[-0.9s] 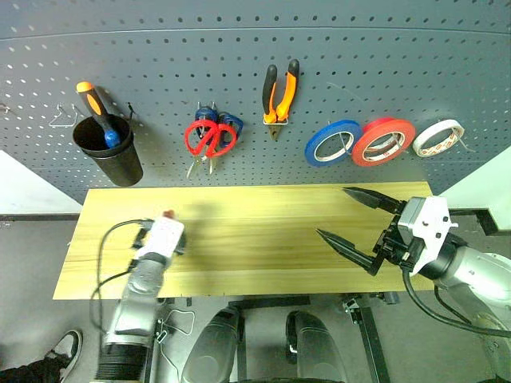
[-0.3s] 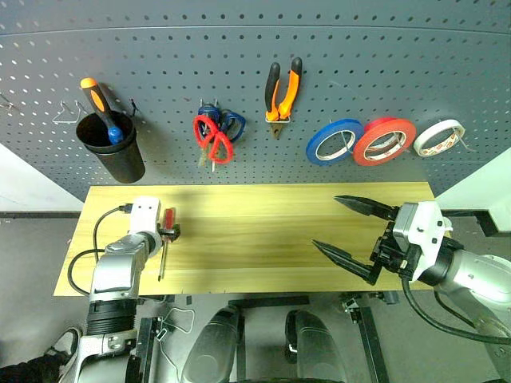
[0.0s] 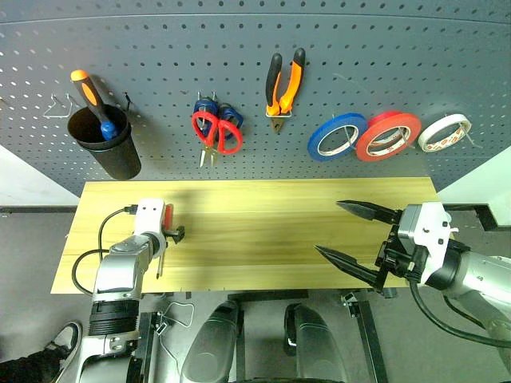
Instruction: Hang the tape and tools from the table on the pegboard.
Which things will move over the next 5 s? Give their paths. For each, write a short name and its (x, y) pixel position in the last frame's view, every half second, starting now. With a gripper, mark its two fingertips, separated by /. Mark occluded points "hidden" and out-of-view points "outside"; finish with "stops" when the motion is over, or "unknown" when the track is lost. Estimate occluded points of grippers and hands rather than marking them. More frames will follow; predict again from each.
red-handled screwdriver: (164, 235) (159, 233) (168, 231) (178, 232) (204, 220) (228, 217) (256, 186) (194, 116) (132, 46) (104, 50) (89, 49)
left gripper: (144, 228)/(178, 232) (141, 228)/(175, 231) (161, 229)/(172, 230) (173, 230)/(182, 231) (200, 217)/(210, 219) (225, 214)/(235, 218) (251, 183)/(261, 192) (186, 112)/(204, 120) (121, 41)/(146, 49) (92, 48)/(118, 54) (76, 44)/(103, 50)
right gripper: (315, 246)/(335, 202) (319, 256)/(337, 211) (320, 253)/(339, 207) (320, 252)/(338, 208) (313, 231)/(335, 190) (316, 211)/(339, 172) (316, 205)/(340, 166) (311, 194)/(334, 146) (305, 183)/(327, 126) (313, 194)/(333, 137) (323, 206)/(342, 150)

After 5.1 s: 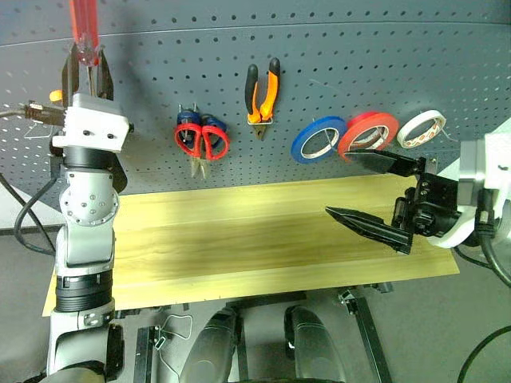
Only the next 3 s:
red-handled screwdriver: (87, 48) (55, 59) (46, 84) (61, 130) (101, 154) (133, 169) (125, 180)
left gripper: (74, 43)/(101, 49) (43, 56)/(70, 62) (35, 87)/(62, 86) (7, 97)/(74, 94) (91, 22)/(169, 40) (221, 41)/(281, 81) (239, 184)/(265, 215)
right gripper: (325, 208)/(343, 153) (329, 208)/(345, 155) (344, 211)/(358, 157) (344, 210)/(360, 157) (320, 203)/(341, 153) (298, 197)/(329, 159) (298, 242)/(332, 224)

